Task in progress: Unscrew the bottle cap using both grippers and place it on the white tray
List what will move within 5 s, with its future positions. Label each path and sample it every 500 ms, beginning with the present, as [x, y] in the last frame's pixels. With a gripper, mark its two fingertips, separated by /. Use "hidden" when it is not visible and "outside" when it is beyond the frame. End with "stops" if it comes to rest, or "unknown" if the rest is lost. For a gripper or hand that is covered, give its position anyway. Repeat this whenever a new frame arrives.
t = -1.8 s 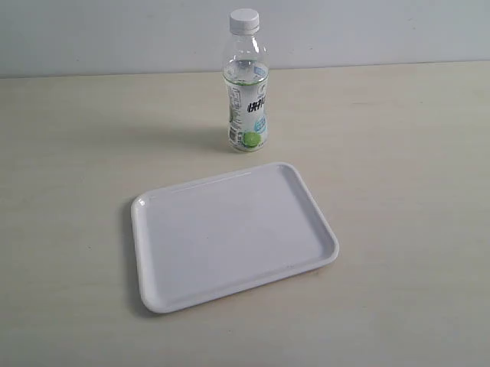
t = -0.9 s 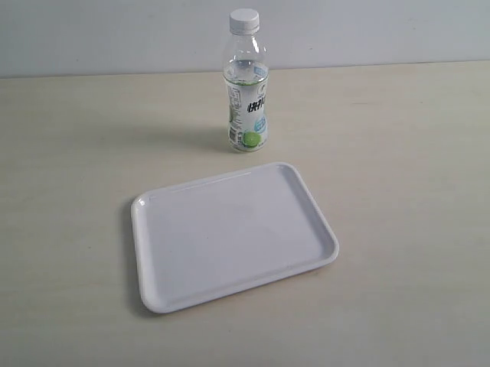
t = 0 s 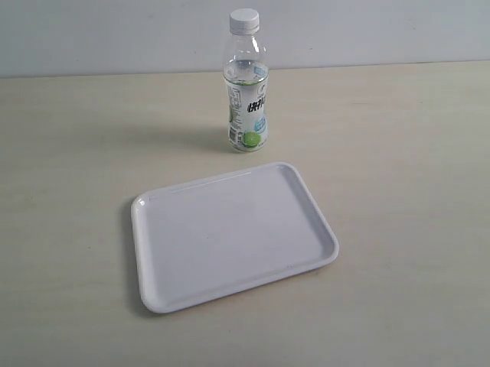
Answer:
robot's left gripper: outside outside [45, 33]/[46, 34] [109, 50]/[109, 50] [139, 78]/[139, 78] [136, 60]/[136, 61] [114, 47]/[114, 48] [102, 29]/[102, 30] stops
robot's right gripper: outside outside outside outside outside outside outside outside outside outside [453, 96]/[453, 96]

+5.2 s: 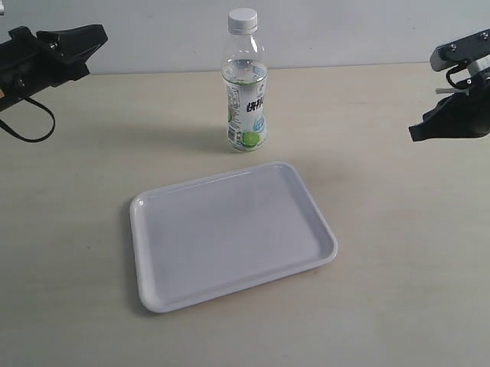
robot's left gripper: [104, 31]/[104, 31] [107, 35]/[107, 35] [107, 35]/[107, 35] [107, 35]/[108, 35] [107, 36]/[108, 37] [107, 39]/[108, 39] stops
robot's right gripper: [434, 117]/[434, 117] [446, 100]/[446, 100] outside outside [347, 102]/[358, 91] [299, 121]/[331, 95] [264, 130]/[295, 97] [235, 130]/[269, 94] [233, 130]/[268, 94] [233, 123]/[269, 88] [233, 120]/[269, 86]

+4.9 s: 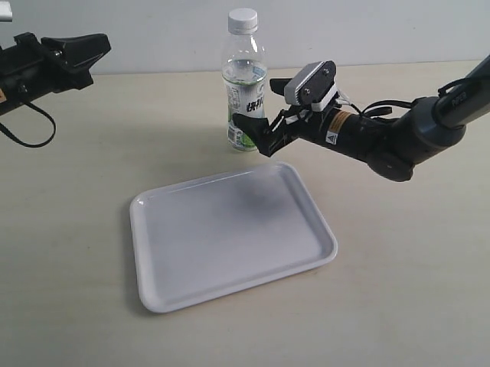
clear plastic bottle with lime label: [247, 87] [247, 87] [247, 87] [247, 87] [244, 87] [247, 86] [250, 84] [253, 83] [251, 78] stops
white bottle cap: [243, 21] [243, 21] [243, 21] [243, 21] [241, 21] [245, 19] [249, 18] [253, 16] [245, 11] [240, 9] [238, 12]
robot's left gripper: [107, 41]/[107, 41] [107, 41]/[107, 41] [107, 41]/[107, 41] [107, 41]/[107, 41] [107, 41]/[107, 41] [107, 41]/[107, 41] [107, 41]/[107, 41] [107, 41]/[108, 41] [107, 41]/[108, 41] [108, 42]/[108, 42] [126, 41]/[126, 42]
robot's right gripper: [233, 119]/[269, 84] [229, 125]/[263, 91] [228, 122]/[262, 88] [217, 122]/[253, 88] [214, 124]/[251, 90] [224, 115]/[254, 91] [224, 119]/[259, 92] [234, 114]/[261, 96] [235, 114]/[261, 93] [235, 116]/[261, 95] [233, 120]/[258, 96]

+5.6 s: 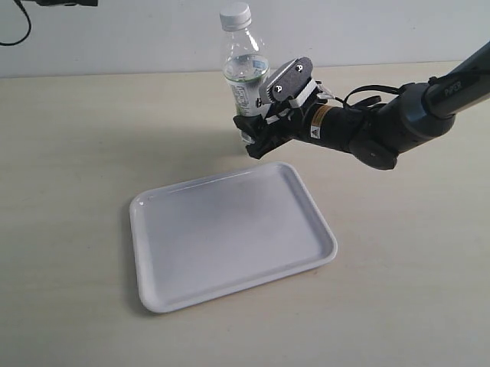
clear plastic bottle with lime label: [248, 81] [248, 81] [248, 82] [247, 84] [245, 86] [241, 92] [238, 94] stops
white bottle cap: [235, 16] [235, 16] [235, 17] [232, 21] [228, 24] [219, 36] [214, 42] stops
robot's left gripper: outside outside outside outside [122, 52]/[123, 53] [189, 5]/[189, 5] [182, 3]/[199, 18] [202, 20]/[223, 45] [202, 35]/[222, 60] [202, 35]/[222, 59] [201, 23]/[223, 47]
robot's right gripper: [234, 119]/[259, 95] [234, 119]/[259, 95] [235, 120]/[259, 95] [235, 121]/[259, 97] [235, 122]/[259, 96] [232, 127]/[253, 98] stops

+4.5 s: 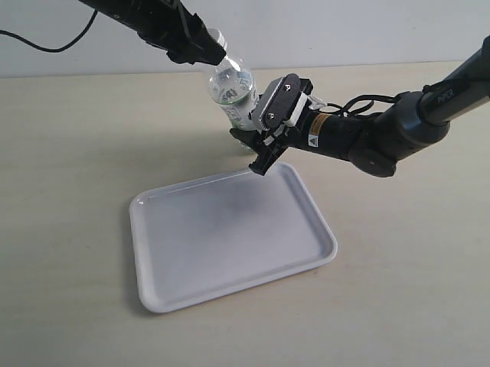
robot's left gripper: [202, 35]/[222, 59] [201, 23]/[223, 47] [203, 27]/[225, 51] [205, 37]/[226, 60] [204, 33]/[225, 57] [206, 36]/[223, 54] [203, 40]/[225, 50] [200, 40]/[230, 52] [196, 15]/[229, 31] [193, 3]/[225, 23] outside/[217, 31]

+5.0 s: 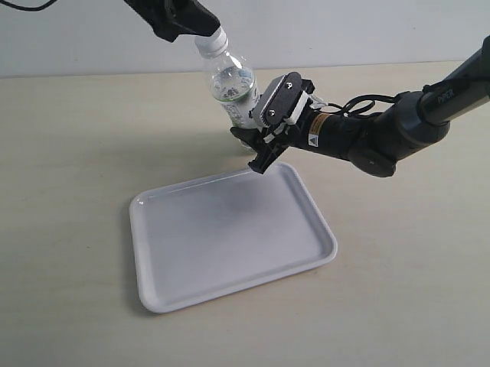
robot's left gripper: outside/[217, 31] outside/[211, 45] [207, 5]/[212, 53] [206, 15]/[214, 60] [205, 23]/[214, 65] [206, 30]/[215, 71] [209, 31]/[218, 65] [210, 33]/[219, 60] [203, 43]/[225, 53] [202, 45]/[229, 58] [202, 39]/[227, 57]

